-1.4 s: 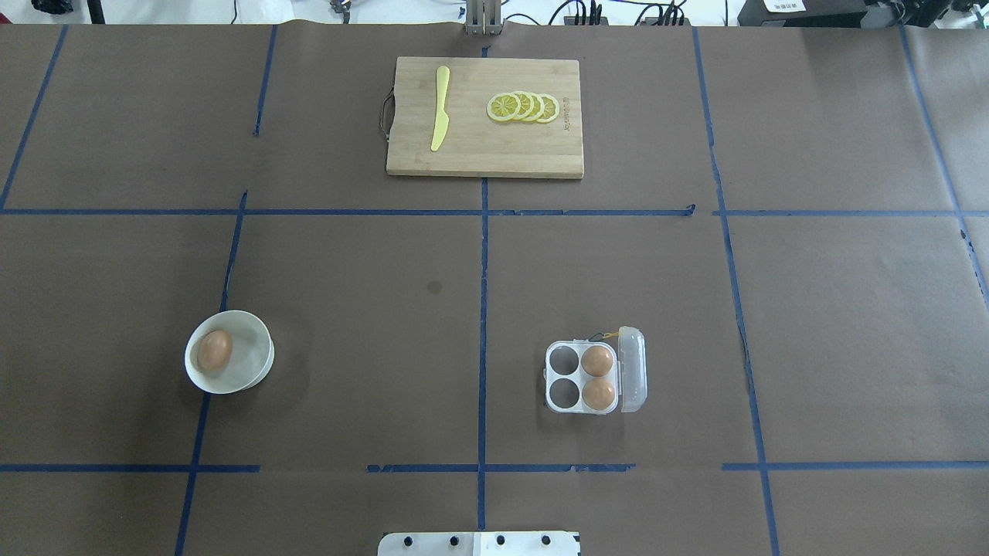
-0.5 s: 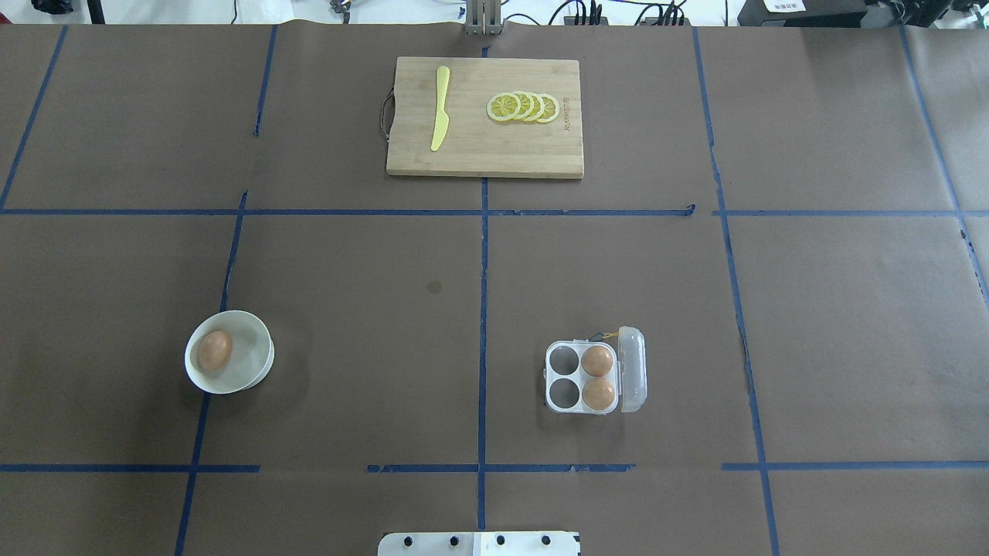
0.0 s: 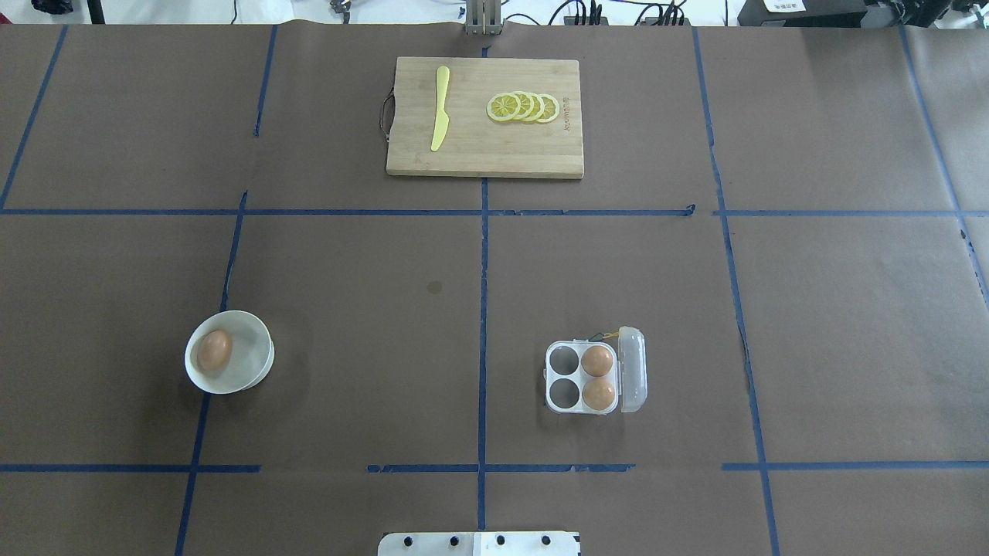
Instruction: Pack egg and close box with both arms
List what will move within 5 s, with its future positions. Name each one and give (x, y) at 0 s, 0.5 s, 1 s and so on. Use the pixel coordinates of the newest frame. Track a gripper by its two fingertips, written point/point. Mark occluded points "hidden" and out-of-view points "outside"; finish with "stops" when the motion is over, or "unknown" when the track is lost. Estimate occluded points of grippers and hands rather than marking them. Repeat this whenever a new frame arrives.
brown egg: (215, 351) (215, 351) (215, 351) (215, 351) (215, 351) (215, 351) (216, 350) (218, 348) (227, 343) (236, 338) (240, 334)
robot's left gripper: outside outside outside/(8, 160) (59, 194)/(102, 221) (180, 291)/(213, 298) (206, 334)/(238, 337) (193, 344)/(227, 347) (201, 349)/(236, 353) (209, 356)/(246, 360) (222, 355)/(261, 360) (223, 353)/(264, 359)

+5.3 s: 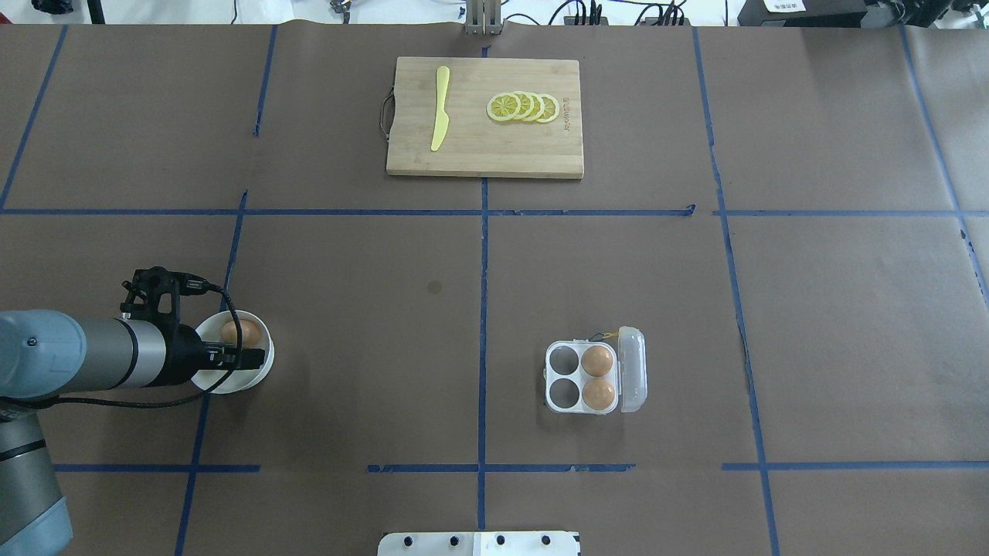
robot's left gripper: (225, 350)/(265, 355) (222, 350)/(263, 355) (220, 350)/(264, 354) (221, 346)/(265, 350) (227, 328)/(272, 332) stops

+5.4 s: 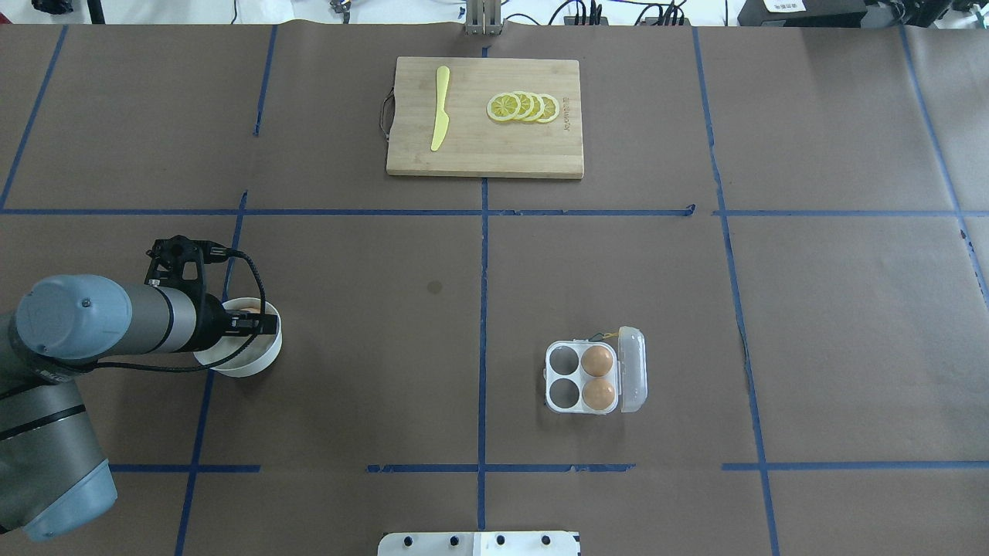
brown egg: (249, 321) (254, 320) (256, 320) (302, 304) (357, 286) (438, 313) (521, 345) (569, 367) (575, 378) stops
robot's left gripper: (238, 322)/(276, 324) (241, 320)/(279, 322) (245, 313)/(282, 316) (262, 305)/(300, 308) (344, 287)/(377, 288) (460, 337)/(489, 335) (543, 357)/(575, 354) (566, 376)/(599, 374) stops

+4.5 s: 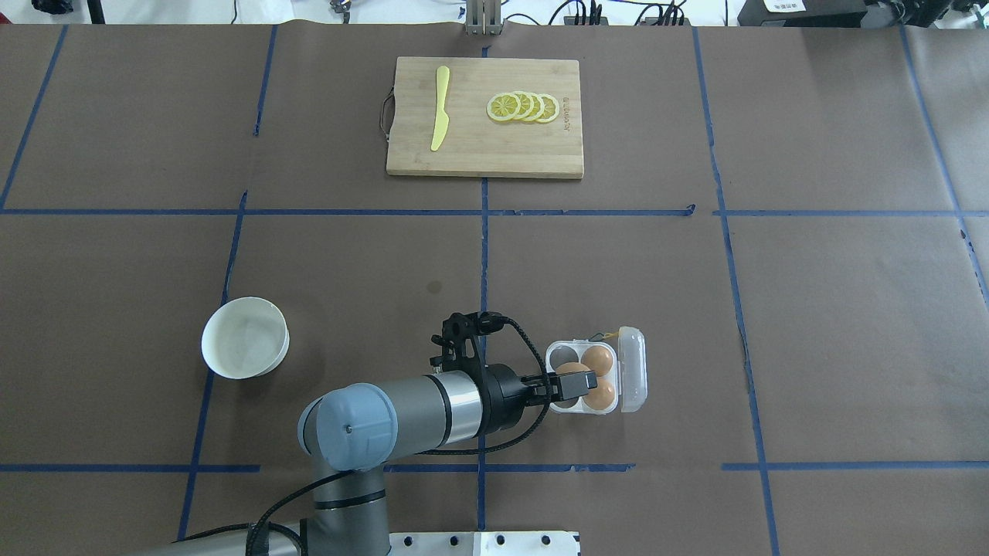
robot's left gripper: (564, 380)/(599, 378) (560, 381)/(599, 379) (532, 368)/(578, 366) (429, 294)/(480, 297) (231, 186)/(282, 209) outside/(9, 160) outside outside outside outside outside
robot's right gripper: outside outside outside outside outside outside outside outside (898, 262)/(931, 257) (774, 305)/(774, 305) (657, 305)/(657, 305)

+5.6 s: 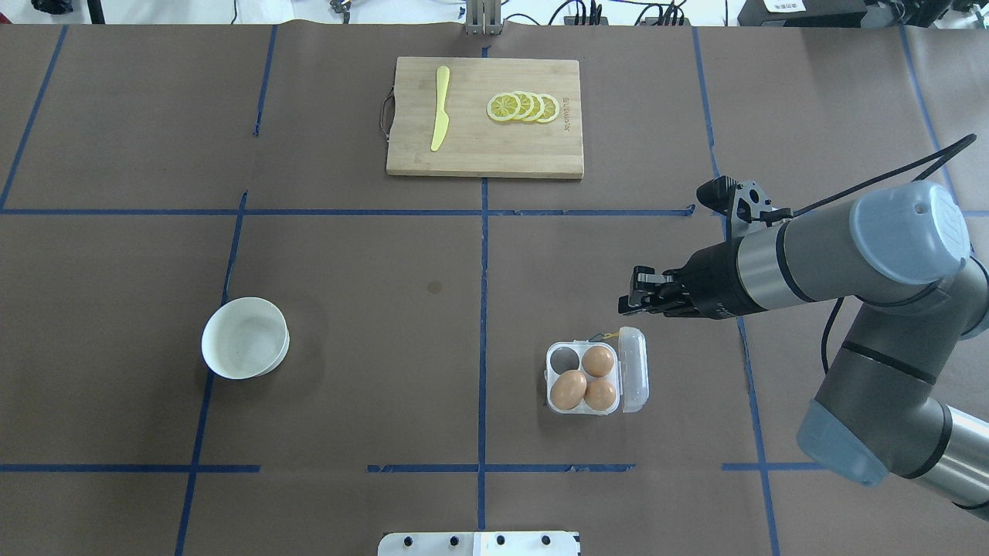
robot's right gripper: (627, 305)/(627, 305) (653, 303)/(653, 303) (663, 333)/(663, 333) (638, 335)/(638, 335) (627, 335)/(627, 335) (688, 321)/(688, 321) (861, 280)/(862, 280) outside outside outside outside

